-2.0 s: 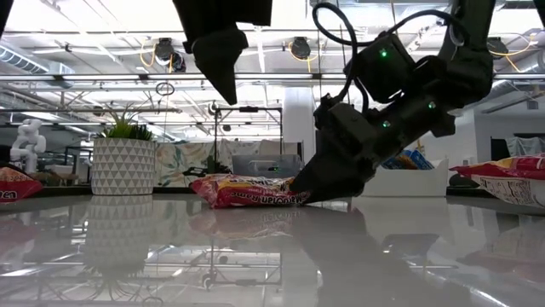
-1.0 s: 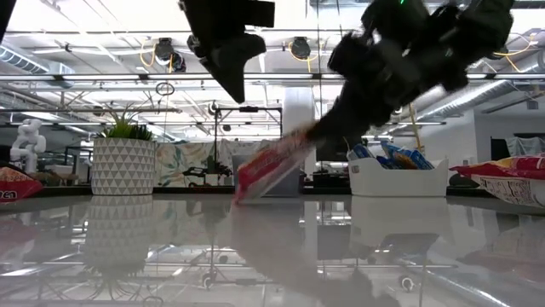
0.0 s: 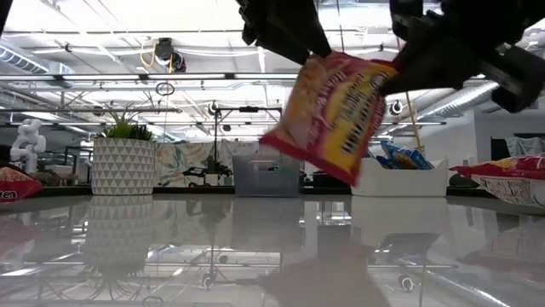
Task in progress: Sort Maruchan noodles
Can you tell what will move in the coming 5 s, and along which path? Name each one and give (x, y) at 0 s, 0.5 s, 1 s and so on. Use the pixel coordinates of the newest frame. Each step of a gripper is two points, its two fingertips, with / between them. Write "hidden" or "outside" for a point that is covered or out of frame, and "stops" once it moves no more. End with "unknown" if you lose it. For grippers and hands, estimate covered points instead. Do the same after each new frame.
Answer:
red and yellow Maruchan ramen packet: (334, 115) (347, 116) (355, 115) (363, 114) (368, 114) (364, 111) (348, 79) (328, 61) (294, 100) (275, 136) (275, 160)
robot's left gripper: (312, 65)/(327, 55) (318, 63)/(329, 50) (310, 109)/(322, 104) (343, 91)/(353, 83) (342, 93)/(349, 88) (340, 96)/(345, 93) (335, 91)/(340, 89) (305, 35)/(308, 34) (272, 89)/(274, 90) (268, 124)/(268, 125) (262, 141)/(264, 142)
robot's right gripper: (379, 85)/(378, 83) (385, 83)/(383, 81) (379, 65)/(378, 64) (381, 68)/(381, 67) (379, 70)/(378, 69) (379, 70)/(375, 64) (385, 67)/(379, 51) (406, 38)/(405, 16) (410, 25)/(409, 4) (403, 30)/(402, 10) (390, 42)/(389, 25)

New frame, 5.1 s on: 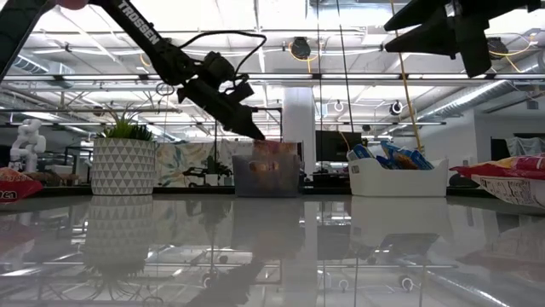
red and yellow Maruchan ramen packet: (274, 165) (278, 167) (277, 177) stops
robot's left gripper: (261, 139)/(264, 140) (249, 129)/(260, 128) (247, 83)/(257, 81) (253, 29)/(262, 18) outside outside outside outside outside outside outside
robot's right gripper: (388, 44)/(388, 26) (385, 45)/(384, 26) (383, 14)/outside outside outside outside (480, 15)/(464, 43) outside/(421, 24) (431, 47)/(417, 68) (439, 106)/(424, 114) (456, 166)/(441, 165)

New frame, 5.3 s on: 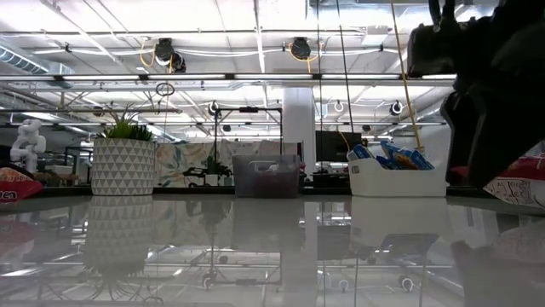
red and yellow Maruchan ramen packet: (519, 180) (524, 182) (528, 174) (492, 149) (420, 117) (390, 77) (391, 31) (354, 6) (320, 2) (315, 5) (319, 11)
robot's left gripper: outside outside outside outside outside outside outside outside outside outside (298, 1)/outside
robot's right gripper: (470, 180)/(454, 178) (486, 195)/(475, 194) (499, 197)/(498, 197) (421, 128)/(421, 128) (358, 64)/(358, 64) (358, 5)/(358, 5) outside outside outside outside outside

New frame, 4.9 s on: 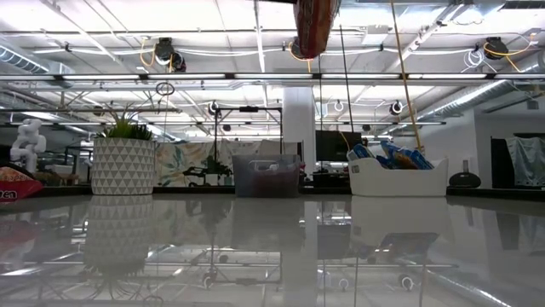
red and yellow Maruchan ramen packet: (318, 9) (322, 17) (318, 16) (315, 12) (316, 9) (314, 6) (308, 3) (309, 3) (308, 30) (304, 76) (279, 104)
robot's left gripper: outside (298, 7)/(337, 5) (287, 8)/(322, 17) outside/(320, 5) outside outside outside outside (299, 15)/(307, 18) (294, 75)/(296, 79) (269, 105)/(270, 108)

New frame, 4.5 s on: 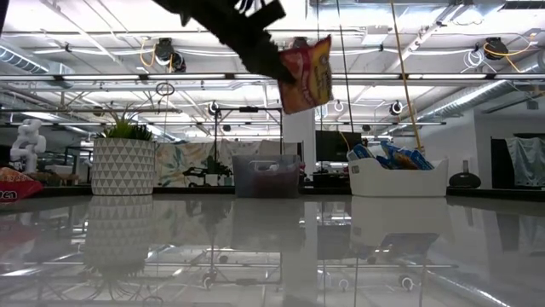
red and yellow Maruchan ramen packet: (304, 76) (279, 104) (278, 119) (276, 134) (274, 148) (273, 152) (272, 156) stops
robot's left gripper: (294, 75)/(296, 79) (269, 105)/(270, 108) (265, 110)/(265, 113) (268, 132)/(267, 136) (261, 137)/(263, 141) (253, 125)/(262, 131) (236, 110)/(247, 110) (210, 100)/(223, 99) (190, 71)/(202, 57) outside outside

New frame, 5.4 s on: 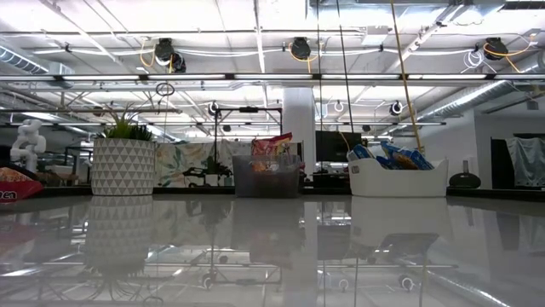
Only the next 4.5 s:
robot's left gripper: outside outside outside outside outside outside (24, 149)/outside (38, 173)/outside (61, 171)/(17, 190) (18, 196)/outside

